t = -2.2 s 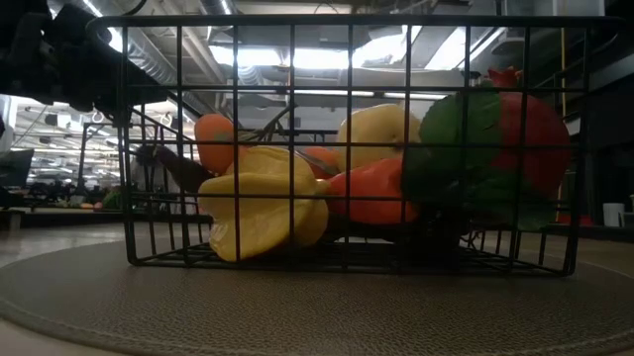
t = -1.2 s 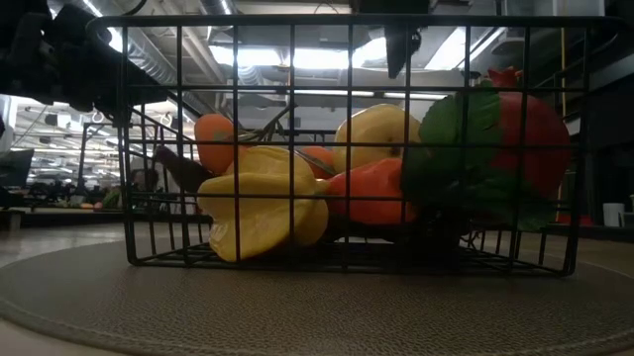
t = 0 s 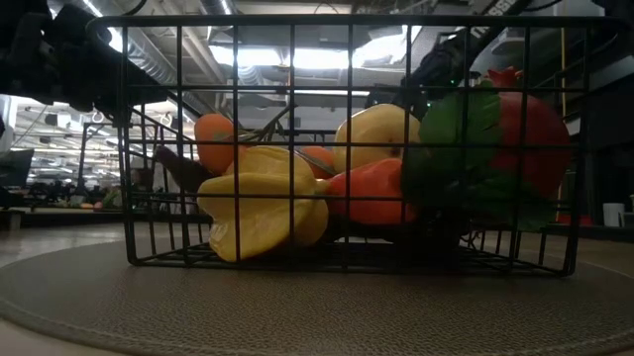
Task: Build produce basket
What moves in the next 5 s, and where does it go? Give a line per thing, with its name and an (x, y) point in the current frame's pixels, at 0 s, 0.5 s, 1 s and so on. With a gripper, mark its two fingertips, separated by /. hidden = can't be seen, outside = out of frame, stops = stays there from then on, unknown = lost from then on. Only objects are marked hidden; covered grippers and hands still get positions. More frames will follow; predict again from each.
green pear: hidden hidden hidden hidden (345, 141) (340, 109) (331, 54) (323, 0) (335, 0) (336, 0) (323, 5)
right gripper: (374, 196)/(410, 196) (365, 199)/(395, 199) (365, 200)/(389, 200) (362, 193)/(386, 193) (352, 160)/(376, 159) outside outside outside outside outside outside

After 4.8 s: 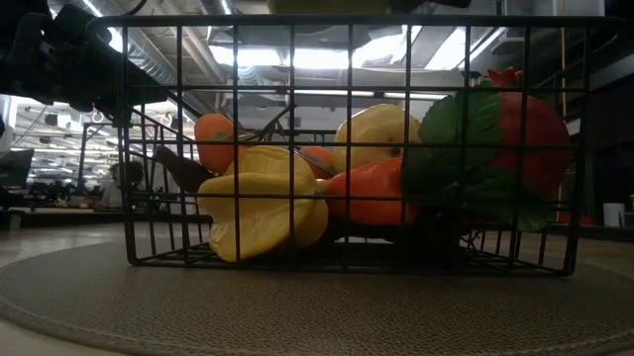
green pear: (331, 0) (311, 12) (309, 11) (307, 67) (352, 114) (364, 123) stops
red pepper: (374, 193) (374, 193) (374, 193) (373, 194) (369, 215) stops
dark green leafy vegetable: (468, 161) (468, 161) (468, 161) (466, 163) (451, 197) (448, 206) stops

